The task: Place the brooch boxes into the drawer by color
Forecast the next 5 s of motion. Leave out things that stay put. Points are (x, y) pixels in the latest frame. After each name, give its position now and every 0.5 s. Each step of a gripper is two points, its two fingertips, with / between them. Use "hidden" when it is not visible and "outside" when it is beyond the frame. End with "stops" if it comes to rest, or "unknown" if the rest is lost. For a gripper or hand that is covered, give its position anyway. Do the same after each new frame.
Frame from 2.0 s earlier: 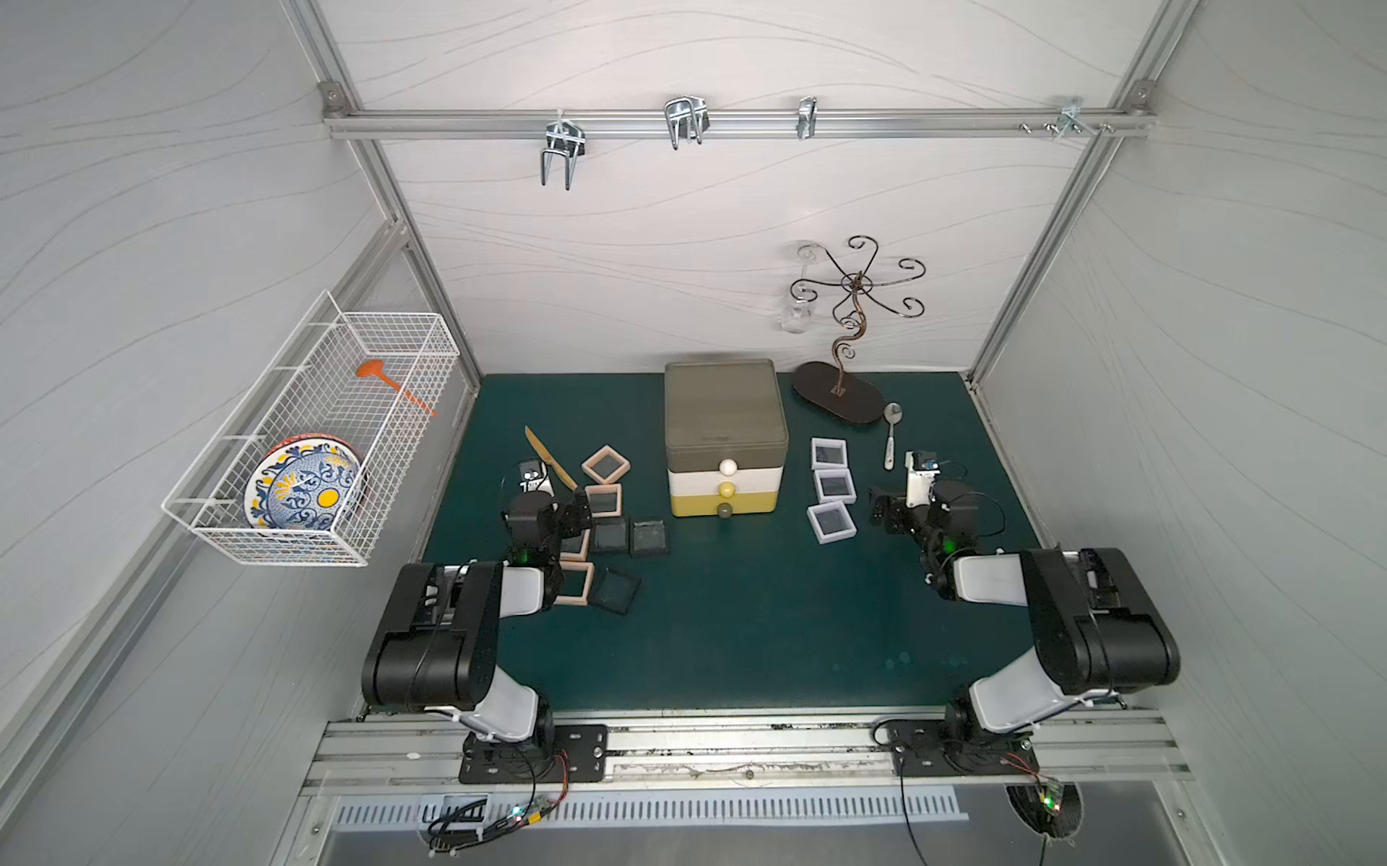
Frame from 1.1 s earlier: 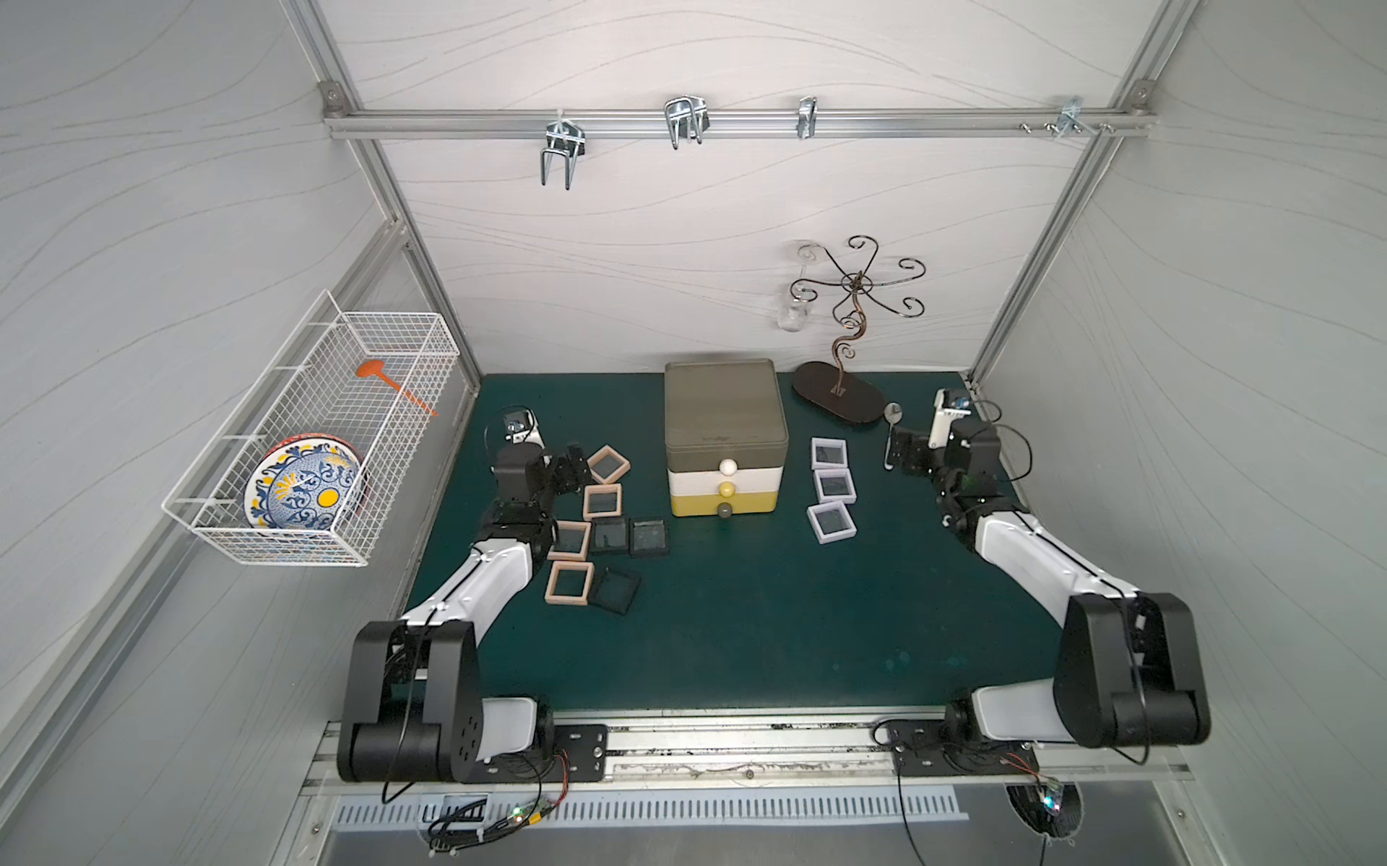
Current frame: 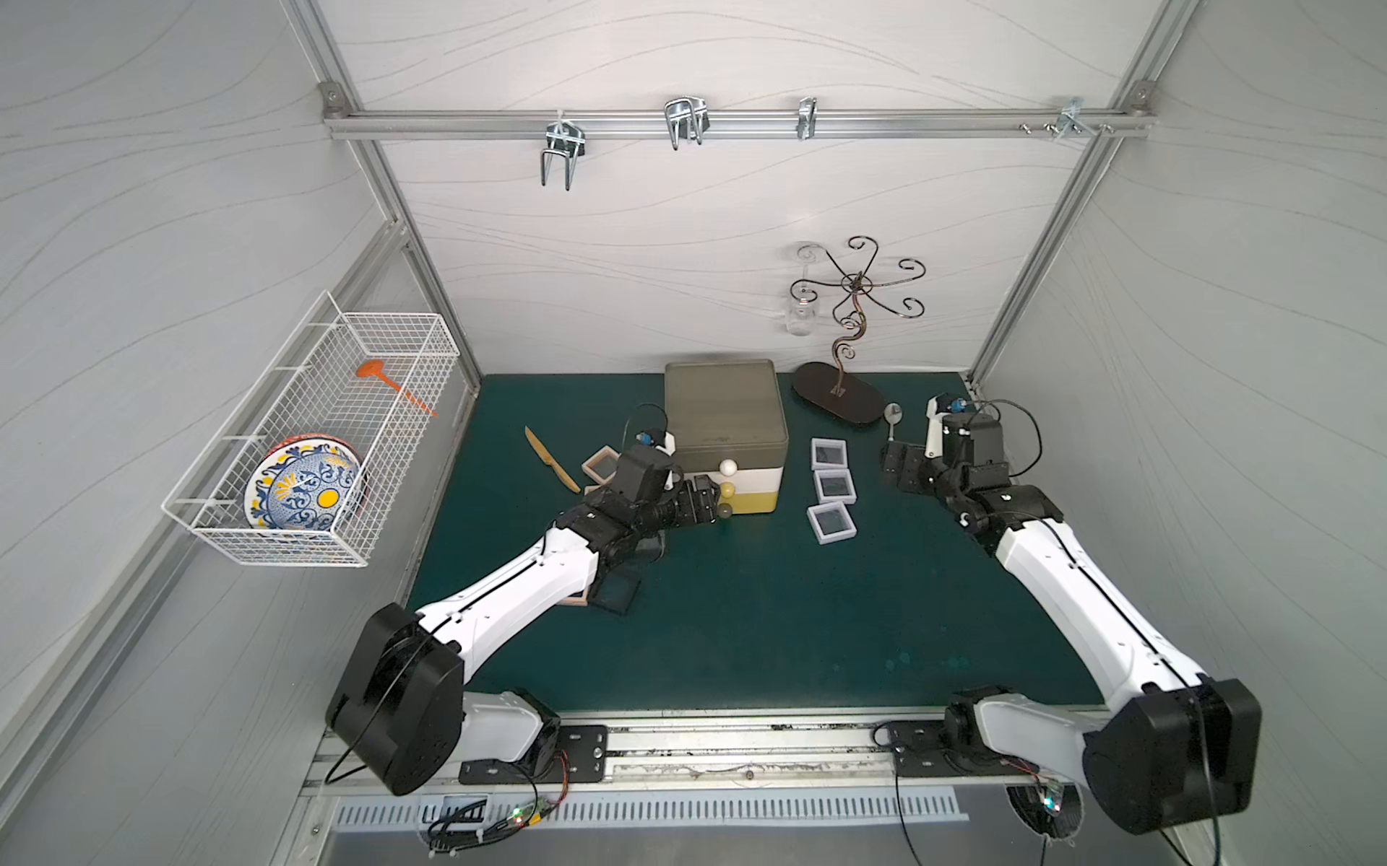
olive drawer with white knob: (726, 457) (726, 457) (726, 457) (726, 457) (728, 462) (731, 475) (735, 487) (737, 496) stops
white square brooch box: (832, 522) (832, 522) (832, 522) (832, 522) (832, 522) (832, 522) (832, 522) (832, 522) (835, 517) (850, 493) (864, 468)
left gripper: (715, 476)/(722, 517) (732, 463)/(732, 504) (738, 459)/(738, 492) (736, 460)/(737, 484) (732, 472)/(736, 488) (731, 500)/(741, 515) (735, 530)/(746, 542) (739, 546)/(749, 563) (749, 547)/(748, 592) (704, 508)/(707, 553) (658, 470)/(665, 514)
right gripper: (884, 444)/(882, 478) (889, 442)/(886, 476) (886, 442)/(884, 476) (886, 443)/(883, 477) (882, 446)/(880, 481) (874, 454)/(872, 487) (863, 466)/(861, 496) (853, 480)/(851, 507) (844, 492)/(844, 512) (862, 475)/(861, 493) (880, 458)/(878, 474)

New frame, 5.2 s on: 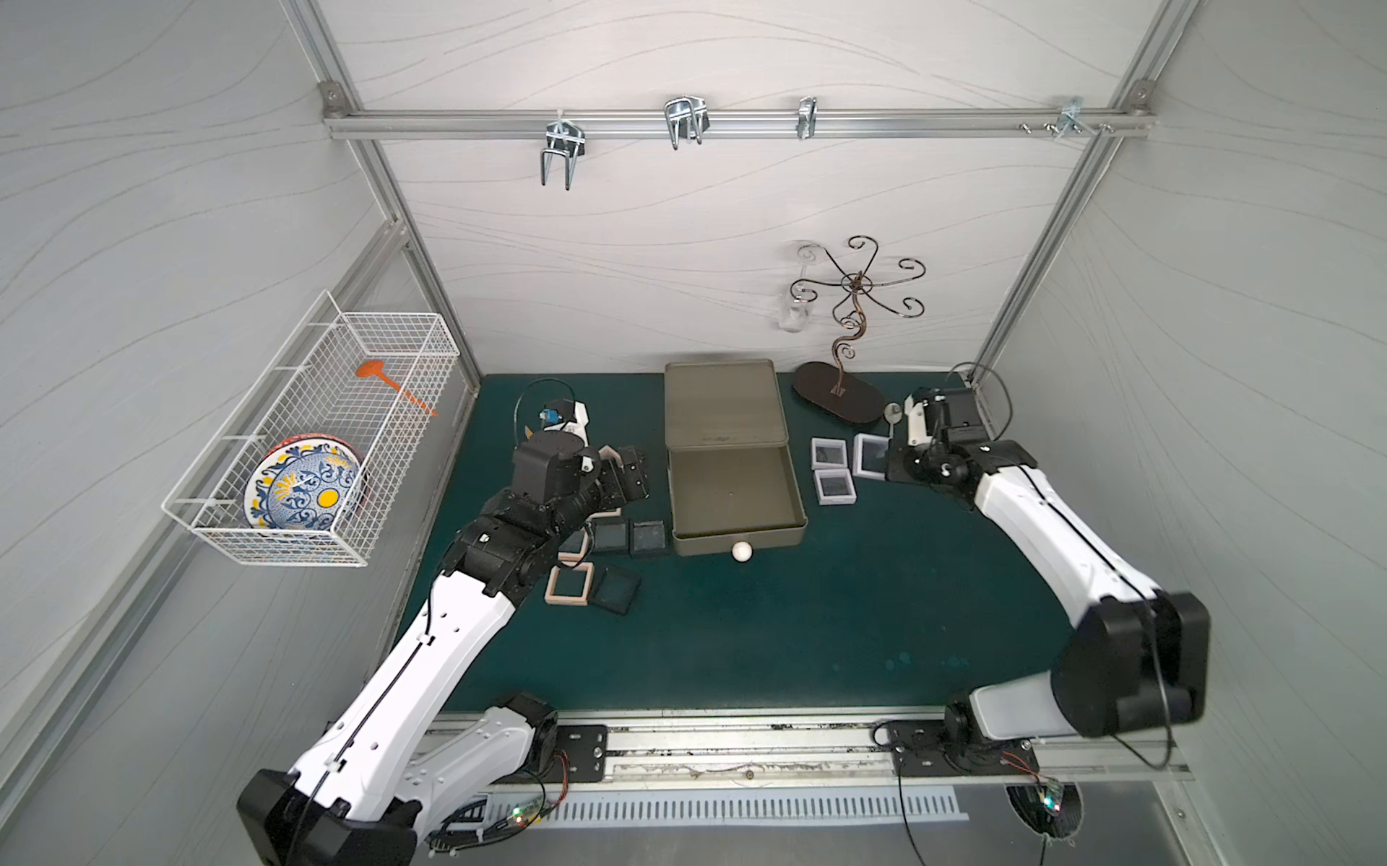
white square brooch box: (871, 457) (778, 439) (725, 462) (699, 477) stops
white square brooch box: (834, 487) (834, 487) (834, 487) (834, 487) (834, 487) (834, 487) (834, 487) (834, 487) (834, 487) (844, 468) (821, 438)
left gripper: (637, 452)/(646, 496) (639, 451)/(648, 494) (637, 453)/(645, 496) (635, 455)/(644, 498) (635, 455)/(644, 498) (655, 461)/(660, 505) (689, 475)/(684, 518) (699, 483)/(690, 524) (697, 482)/(688, 524) (696, 481)/(687, 524) (683, 475)/(678, 520)
right gripper: (889, 450)/(886, 465) (796, 434)/(795, 449) (743, 453)/(743, 468) (714, 465)/(715, 482) (712, 461)/(717, 489) (786, 432)/(792, 471) (861, 421)/(861, 454) (849, 448)/(848, 473) (842, 464)/(843, 483) (853, 455)/(854, 470) (835, 430)/(836, 446)

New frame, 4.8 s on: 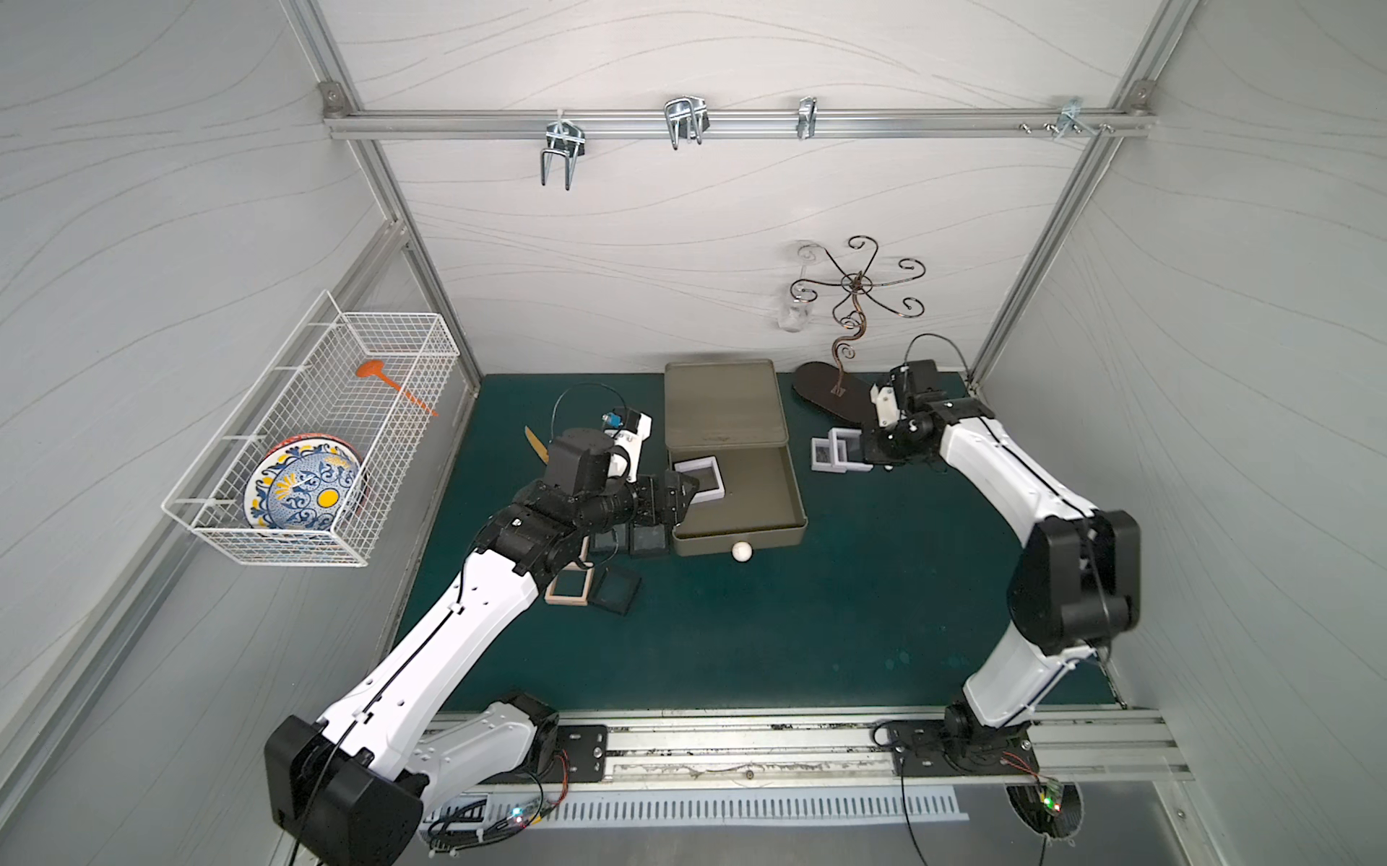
white square brooch box: (852, 450) (774, 420) (739, 474) stops
left gripper: (696, 481)/(687, 524) (663, 468)/(665, 513) (652, 461)/(657, 507) (652, 461)/(657, 507) (653, 461)/(657, 507) (656, 463)/(660, 508) (675, 472)/(674, 516) stops
right gripper: (865, 442)/(865, 457) (791, 414)/(793, 429) (756, 461)/(759, 476) (757, 467)/(762, 486) (757, 453)/(767, 486) (794, 433)/(800, 472) (838, 414)/(841, 446) (849, 416)/(851, 441) (842, 429)/(844, 450) (840, 440)/(842, 457) (852, 428)/(853, 443)

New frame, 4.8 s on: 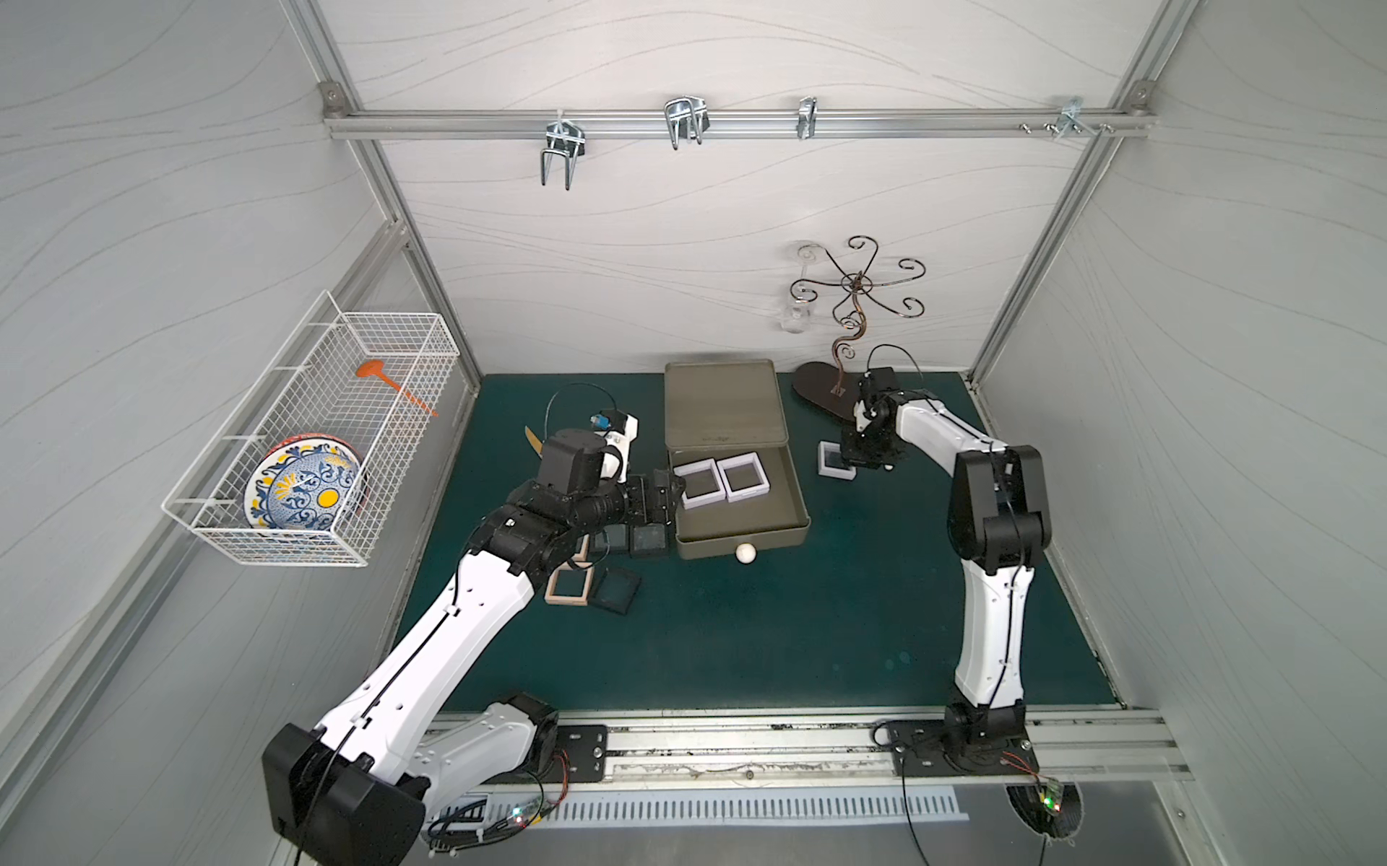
olive drawer with white knob: (739, 502) (739, 502) (739, 502) (739, 502) (739, 502) (739, 502) (739, 502) (732, 497) (728, 484) (726, 471) (726, 460)
white square brooch box: (700, 483) (700, 483) (700, 483) (700, 483) (700, 483) (700, 483) (700, 483) (695, 478) (695, 459) (694, 435) hidden
white square brooch box: (743, 476) (743, 476) (743, 476) (743, 476) (743, 476) (743, 476) (743, 476) (738, 473) (737, 456) (737, 433) hidden
white square brooch box: (836, 461) (847, 392) (754, 472) (747, 498) (744, 514) (743, 517) (743, 517) (737, 514) (732, 494) (729, 466) hidden
left gripper: (680, 474)/(676, 520) (672, 472)/(670, 517) (659, 468)/(661, 515) stops
right gripper: (845, 448)/(847, 463) (865, 388)/(865, 403) (772, 461)/(774, 476) (765, 487)/(769, 502) (758, 495)/(767, 520) (774, 523)/(794, 560) (765, 565)/(782, 600) (753, 548)/(765, 584) (745, 522)/(755, 558) (739, 495)/(748, 530) (739, 473)/(748, 506)

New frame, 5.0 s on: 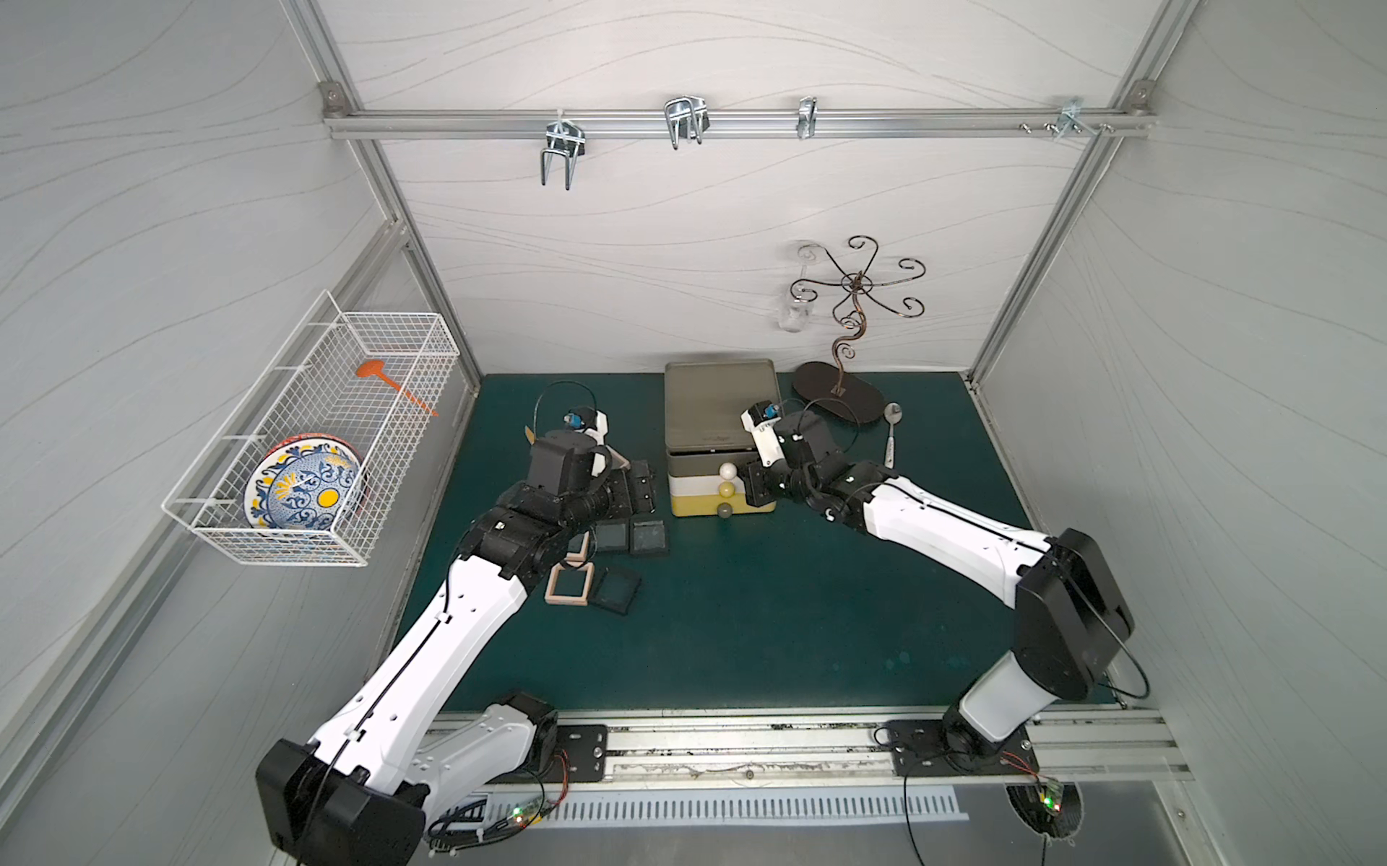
right gripper: (739, 472)/(748, 504) (735, 468)/(743, 502) (767, 500)/(784, 526) (726, 496)/(743, 530) (725, 486)/(738, 518) (724, 481)/(733, 509) (720, 481)/(728, 509) (715, 496)/(722, 517) (715, 482)/(725, 508) stops

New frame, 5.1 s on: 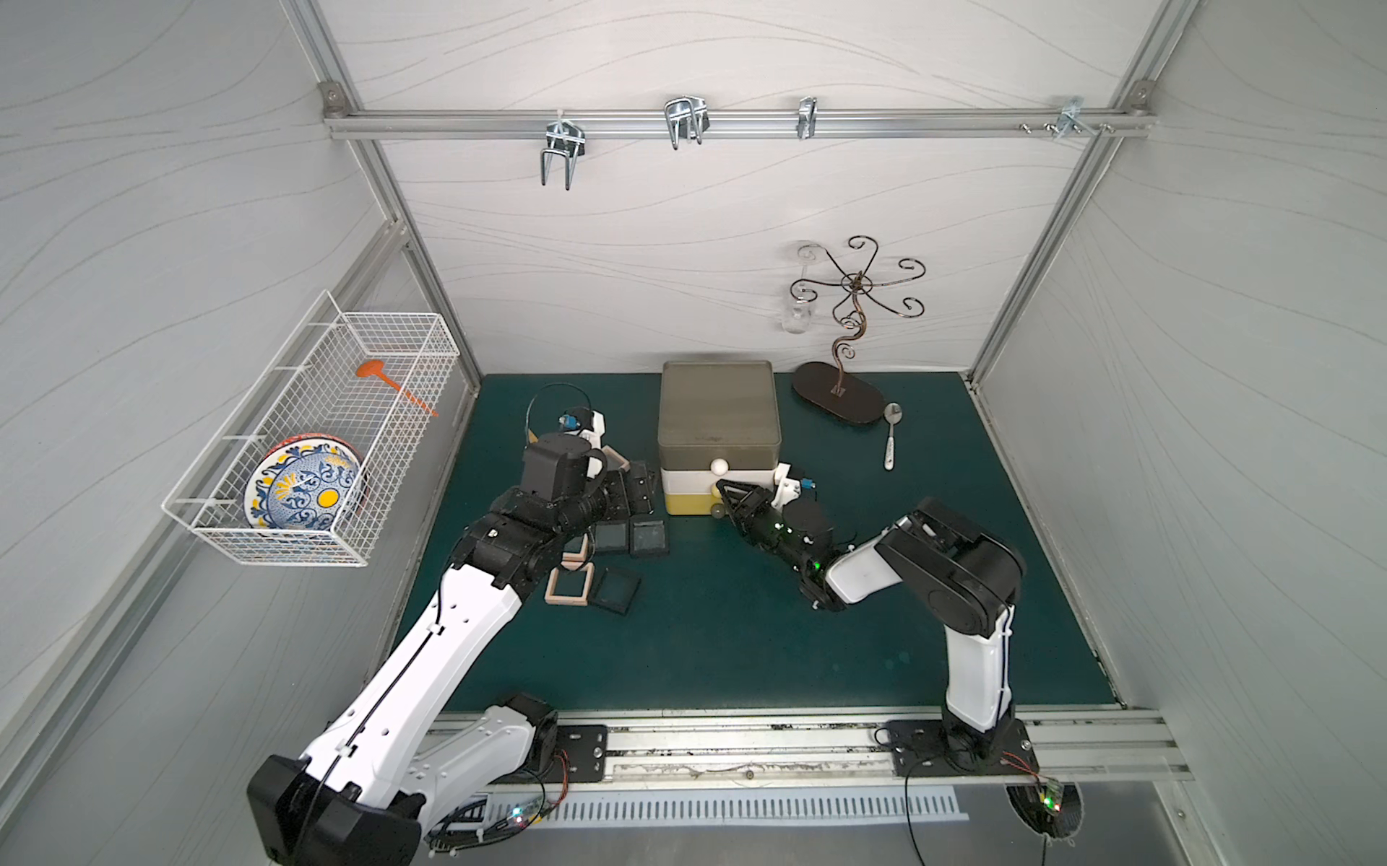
white drawer with yellow knob: (720, 483) (720, 483) (724, 489) (726, 500) (727, 513) stops
left gripper: (650, 465)/(655, 509) (650, 465)/(655, 509) (650, 465)/(655, 509) (650, 465)/(654, 509) (649, 464)/(653, 509) (648, 463)/(652, 509) (648, 463)/(652, 509) (646, 461)/(652, 507) (628, 453)/(636, 493) (602, 432)/(603, 457) (607, 448)/(594, 470)
right gripper: (717, 483)/(722, 500) (720, 483)/(724, 498) (724, 493)/(729, 506) (728, 519)/(735, 534) (731, 545)/(737, 560) (732, 567)/(738, 582) (728, 561)/(735, 576) (714, 559)/(723, 576) (780, 544)/(796, 576) (835, 513)/(847, 552) (821, 520)/(836, 559)

